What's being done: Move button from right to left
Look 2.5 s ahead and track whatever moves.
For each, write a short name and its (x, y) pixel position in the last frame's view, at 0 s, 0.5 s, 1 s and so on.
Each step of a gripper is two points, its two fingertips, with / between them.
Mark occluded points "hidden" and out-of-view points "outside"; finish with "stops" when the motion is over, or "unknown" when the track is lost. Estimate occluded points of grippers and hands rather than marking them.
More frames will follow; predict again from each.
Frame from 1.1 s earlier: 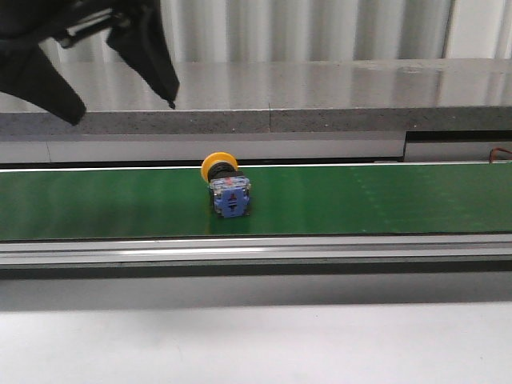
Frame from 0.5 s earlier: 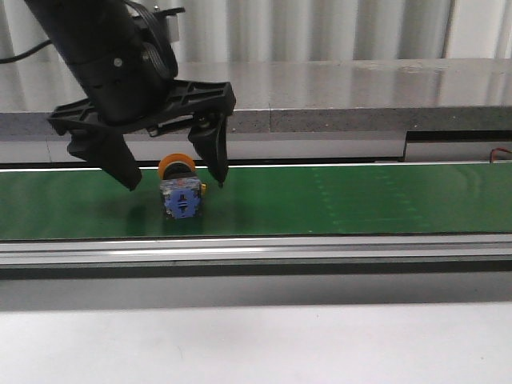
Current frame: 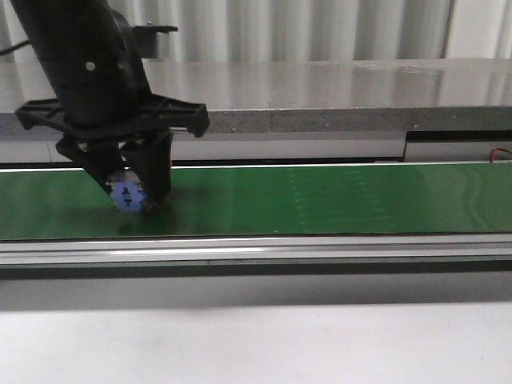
robot's left gripper: (135, 217)/(164, 220) outside outside outside outside outside

